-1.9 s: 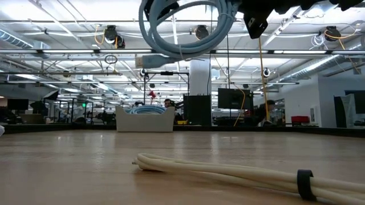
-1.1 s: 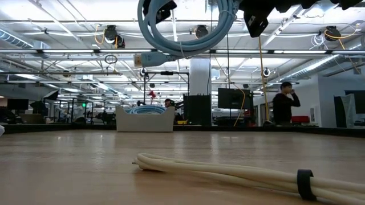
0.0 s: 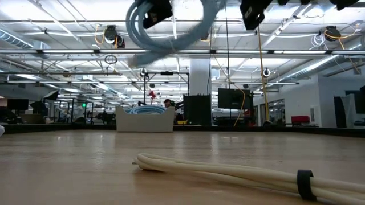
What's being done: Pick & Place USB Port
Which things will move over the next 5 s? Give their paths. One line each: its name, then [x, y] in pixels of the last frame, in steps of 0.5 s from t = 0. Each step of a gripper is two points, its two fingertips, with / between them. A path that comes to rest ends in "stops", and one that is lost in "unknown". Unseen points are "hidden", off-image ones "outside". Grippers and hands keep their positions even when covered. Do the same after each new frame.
coiled light blue cable: [172, 27] [150, 48] [152, 80] [149, 87] [154, 87] [151, 97] [149, 104] [148, 106] stops
robot's left gripper: [169, 20]/[168, 18] [150, 44]/[150, 43] [152, 76]/[152, 75] [150, 83]/[151, 82] [155, 83]/[155, 82] [147, 102]/[147, 101] [146, 104]/[148, 104] [143, 85]/[146, 85] [156, 12]/outside outside [122, 46]/[110, 40]
robot's right gripper: outside outside outside outside outside outside outside outside outside/[262, 21] outside/[265, 15] [315, 62]/[277, 99]

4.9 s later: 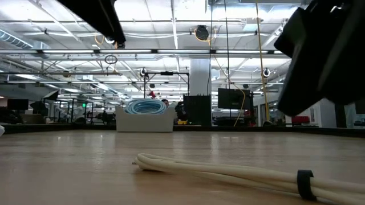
robot's left gripper: [125, 41]/[112, 33] [136, 5]/outside outside outside outside outside outside outside outside [92, 12]/[92, 12] [96, 40]/[96, 40]
robot's right gripper: [310, 83]/[278, 105] [315, 158]/[284, 163] outside outside outside outside outside outside outside [302, 25]/[302, 25] [298, 12]/[298, 12]

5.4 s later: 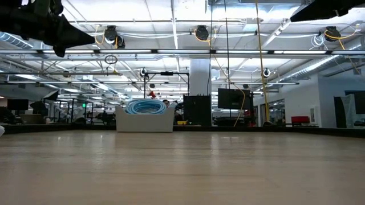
coiled light blue cable: [147, 108] [147, 108] [147, 108] [160, 108] stops
light grey bin: [145, 120] [145, 120] [145, 120] [156, 120] stops
robot's left gripper: [96, 40]/[96, 40] [97, 52]/[97, 52] [122, 93]/[122, 93] [149, 115]/[149, 115] [149, 118]/[149, 118] [135, 75]/[135, 75] [100, 84]/[100, 84] [103, 77]/[103, 77] stops
robot's right gripper: [292, 16]/[292, 16] [279, 25]/[279, 25] [265, 32]/[265, 32] [262, 35]/[262, 35] [268, 28]/[268, 28] [268, 32]/[268, 32] [265, 74]/[265, 74] [276, 93]/[276, 93] [276, 62]/[276, 62] [286, 52]/[286, 52] [289, 53]/[289, 53]

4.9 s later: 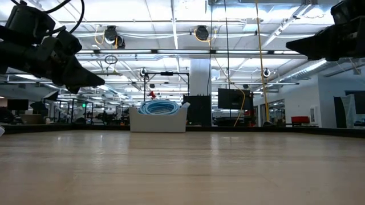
robot's left gripper: [104, 80]/[104, 80] [99, 54]/[99, 53] [91, 53]/[91, 53] stops

